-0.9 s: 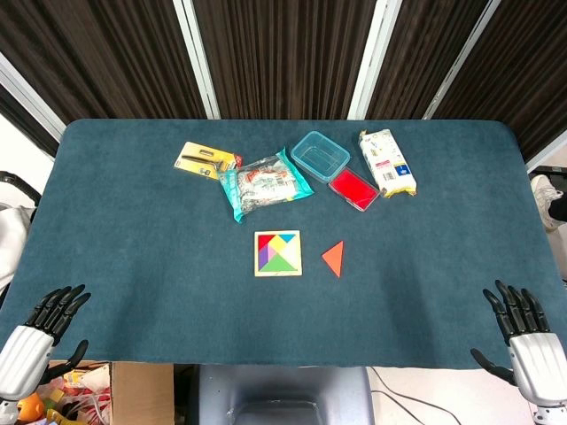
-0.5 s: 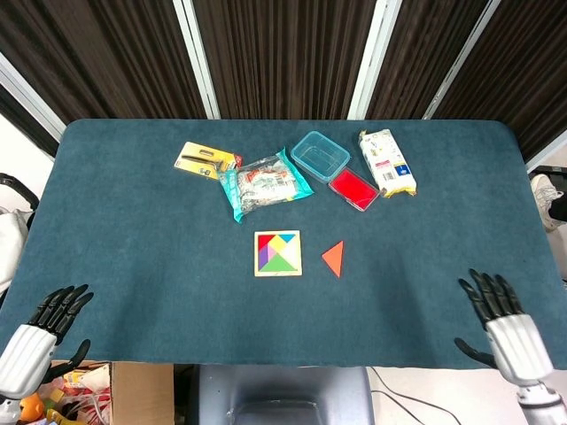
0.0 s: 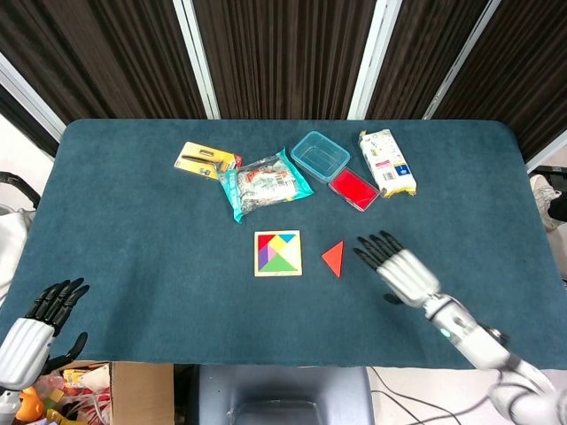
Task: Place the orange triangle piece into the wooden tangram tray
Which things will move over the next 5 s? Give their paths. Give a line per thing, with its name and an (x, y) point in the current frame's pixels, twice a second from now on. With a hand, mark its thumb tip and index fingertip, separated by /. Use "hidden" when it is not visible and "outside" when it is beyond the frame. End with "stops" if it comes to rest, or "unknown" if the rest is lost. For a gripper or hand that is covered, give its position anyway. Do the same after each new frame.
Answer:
orange triangle piece: (334, 259) (334, 259) (334, 259) (334, 259) (334, 259) (330, 255) (317, 248) hidden hidden hidden hidden
right robot hand: (384, 297)/(354, 250) (355, 272)/(334, 234) (339, 259)/(321, 228) (335, 258)/(316, 229) (333, 258)/(314, 229) (329, 254)/(310, 224) (314, 246)/(293, 213) (294, 242)/(275, 207) (285, 245)/(267, 212) (283, 249)/(264, 217) (283, 250)/(264, 220)

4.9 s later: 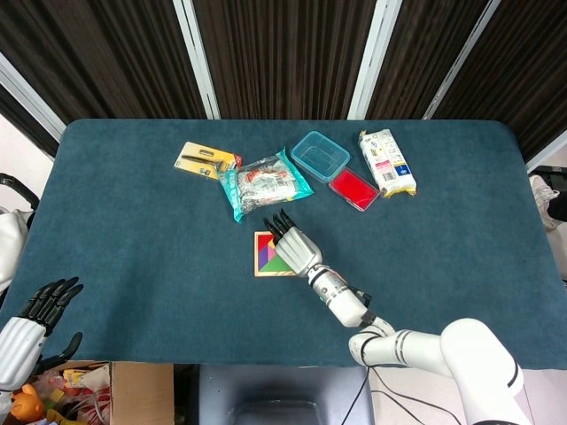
right robot hand: (283, 250)/(264, 220) (283, 251)/(263, 221) (283, 251)/(264, 221) (284, 251)/(265, 222) (291, 249)/(273, 221) (304, 247)/(289, 218) (307, 245)/(294, 217) (303, 244)/(291, 217) (300, 245)/(288, 218) (302, 243)/(289, 214) (296, 242)/(282, 214)

